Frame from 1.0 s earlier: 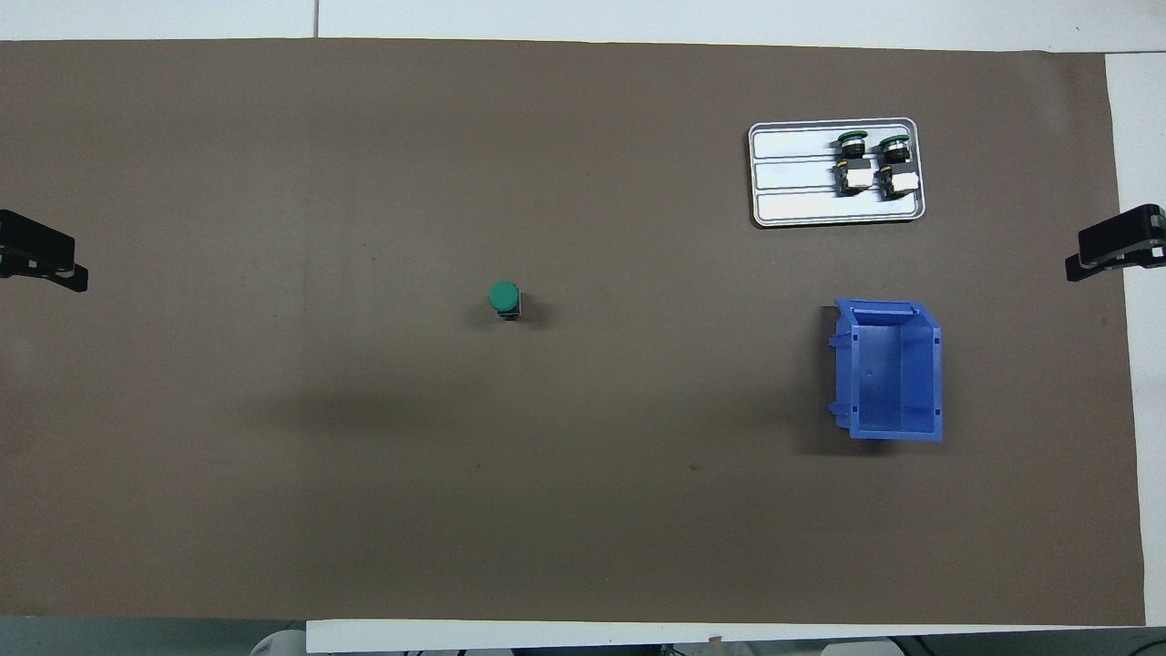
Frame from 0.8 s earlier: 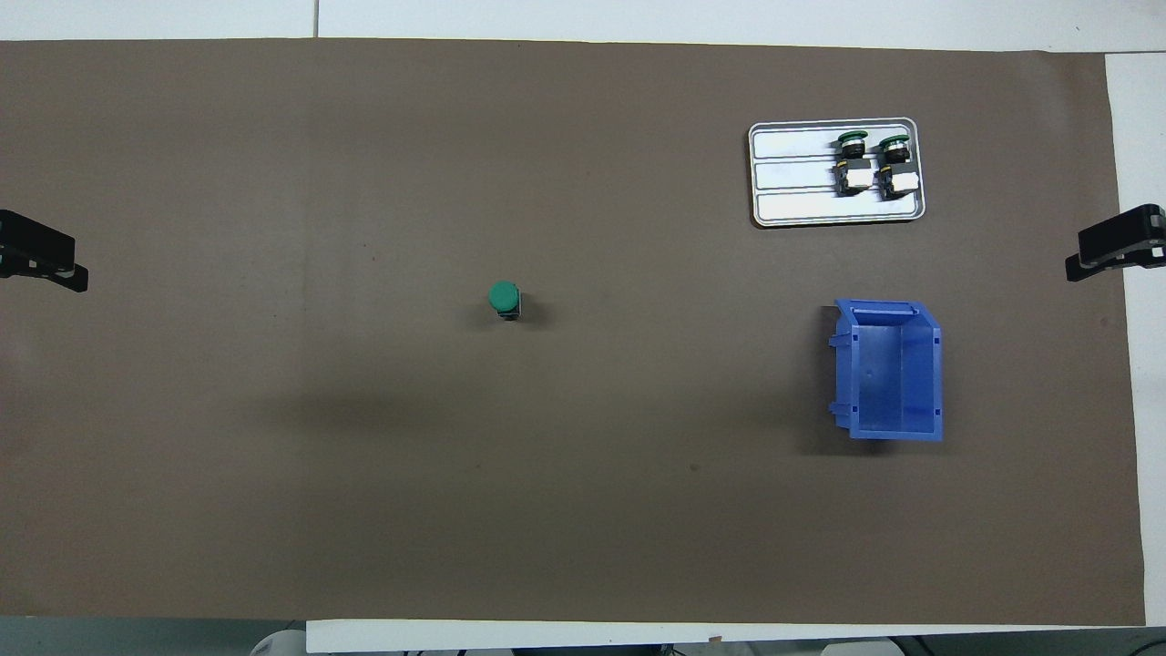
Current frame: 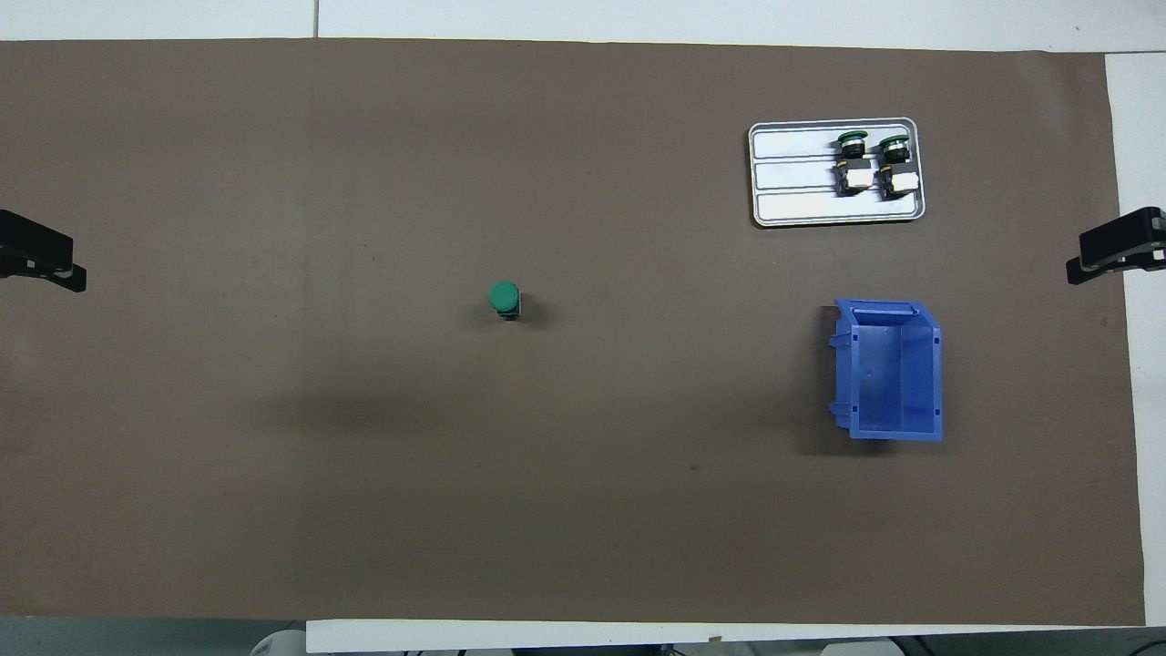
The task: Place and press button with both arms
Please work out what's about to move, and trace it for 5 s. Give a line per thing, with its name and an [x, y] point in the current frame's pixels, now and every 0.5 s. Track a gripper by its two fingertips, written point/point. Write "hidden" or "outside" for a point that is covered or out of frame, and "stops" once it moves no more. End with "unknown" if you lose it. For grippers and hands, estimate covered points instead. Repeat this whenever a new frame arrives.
green push button: [507, 301] [507, 301] [507, 301] [507, 301] hidden hidden hidden hidden hidden [930, 281] [920, 308]
robot's right gripper: outside/[1077, 273] [874, 246]/[778, 244] [603, 235]/[527, 229] [560, 250]/[491, 244] [538, 267]/[470, 266] [541, 295]/[477, 299] [531, 306]/[488, 310] [540, 287]/[514, 289] [764, 230]/[734, 232] [940, 301]/[912, 305] [933, 327]/[907, 331]

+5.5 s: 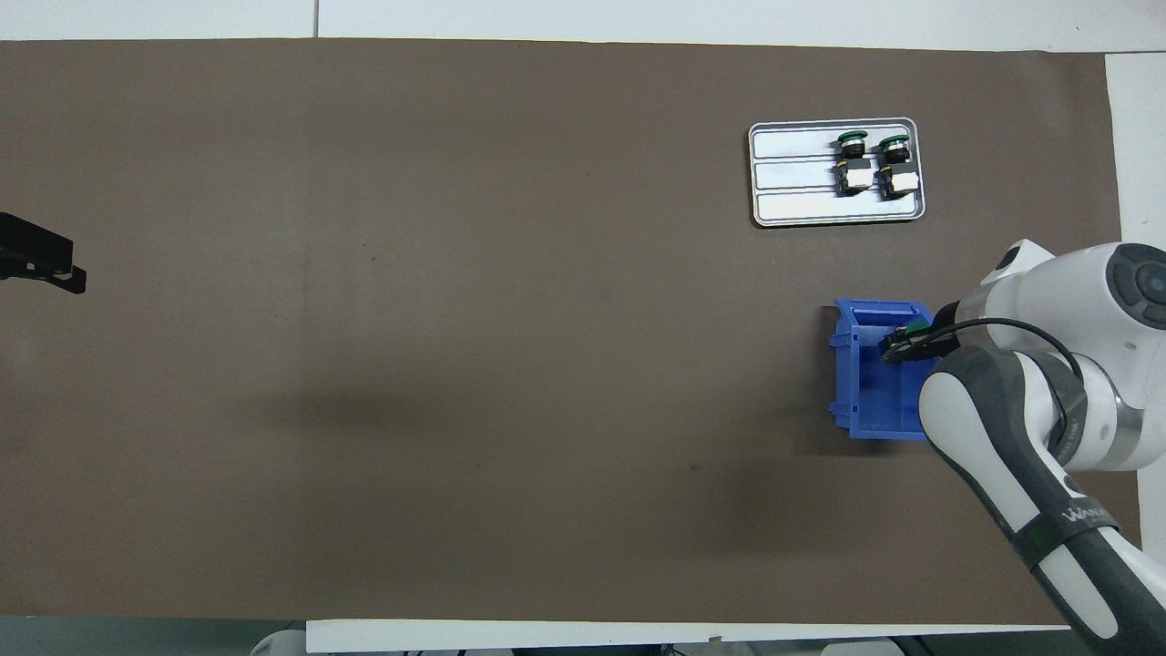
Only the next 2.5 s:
robot's right gripper: [915, 351]/[890, 355] [898, 353]/[874, 358] [906, 351]/[869, 358] [913, 341]/[869, 348] [983, 276]/[909, 288] [1113, 260]/[1022, 268]

